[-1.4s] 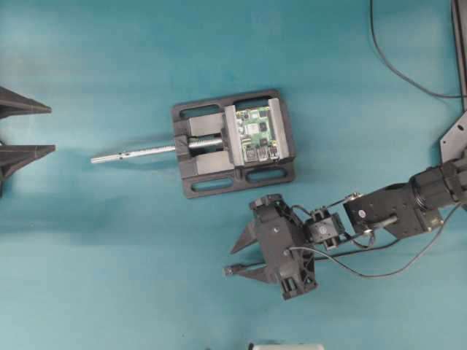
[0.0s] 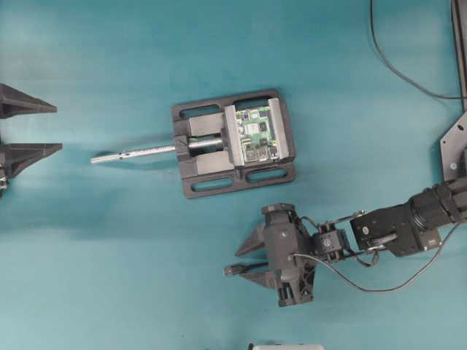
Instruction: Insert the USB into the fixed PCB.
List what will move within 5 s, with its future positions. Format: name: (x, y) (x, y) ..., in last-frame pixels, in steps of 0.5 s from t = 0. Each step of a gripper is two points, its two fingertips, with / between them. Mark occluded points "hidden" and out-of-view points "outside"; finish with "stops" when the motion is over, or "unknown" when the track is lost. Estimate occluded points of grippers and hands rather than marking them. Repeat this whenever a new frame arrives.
black USB cable plug: (233, 270) (233, 269) (233, 268) (232, 268) (230, 268) (232, 266) (236, 261) (240, 247) (258, 221) (277, 195) (283, 183)
robot's right gripper: (248, 288)/(242, 258) (248, 290)/(243, 266) (250, 291)/(246, 271) (252, 288)/(248, 275) (253, 288)/(250, 276) (250, 284)/(248, 271) (251, 263)/(251, 251) (252, 244)/(256, 231) (270, 211)/(278, 200) (283, 196)/(294, 188) (292, 187)/(305, 183)

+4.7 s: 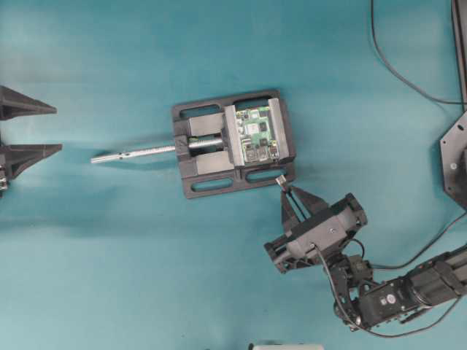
black USB cable plug: (284, 184) (283, 183) (282, 181) (281, 179) (279, 172) (277, 170) (276, 169) (277, 168) (277, 167) stops
robot's right gripper: (291, 188)/(303, 181) (292, 189)/(305, 185) (292, 185)/(305, 181) (290, 184)/(303, 181) (287, 178)/(301, 175) (287, 174)/(300, 172) (283, 176)/(297, 173) (286, 174)/(299, 171) (286, 173)/(299, 170) (285, 171)/(299, 168) (284, 169)/(298, 167)

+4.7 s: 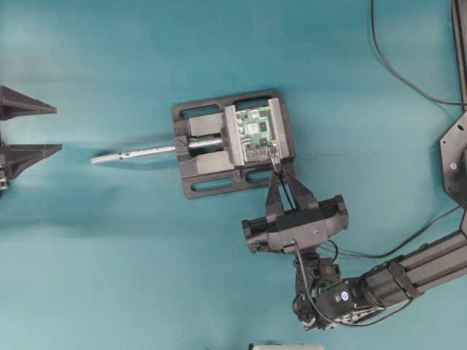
robot's right gripper: (285, 170)/(299, 167) (283, 169)/(297, 166) (281, 169)/(295, 166) (279, 168)/(292, 165) (279, 167)/(293, 164) (281, 165)/(294, 162) (286, 161)/(300, 158) (281, 161)/(295, 157) (280, 159)/(294, 155) stops

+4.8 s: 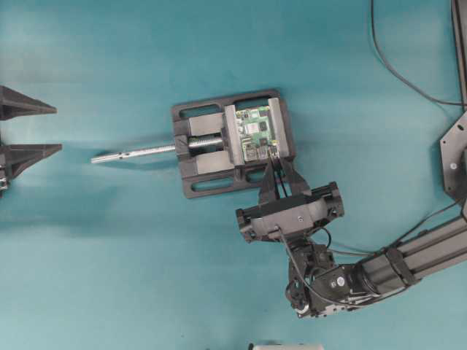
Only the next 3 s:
robot's right gripper: (279, 156)/(292, 153) (277, 155)/(291, 152) (276, 155)/(289, 153) (276, 158)/(290, 155) (268, 165)/(296, 159) (271, 174)/(298, 168) (300, 159)/(326, 146)

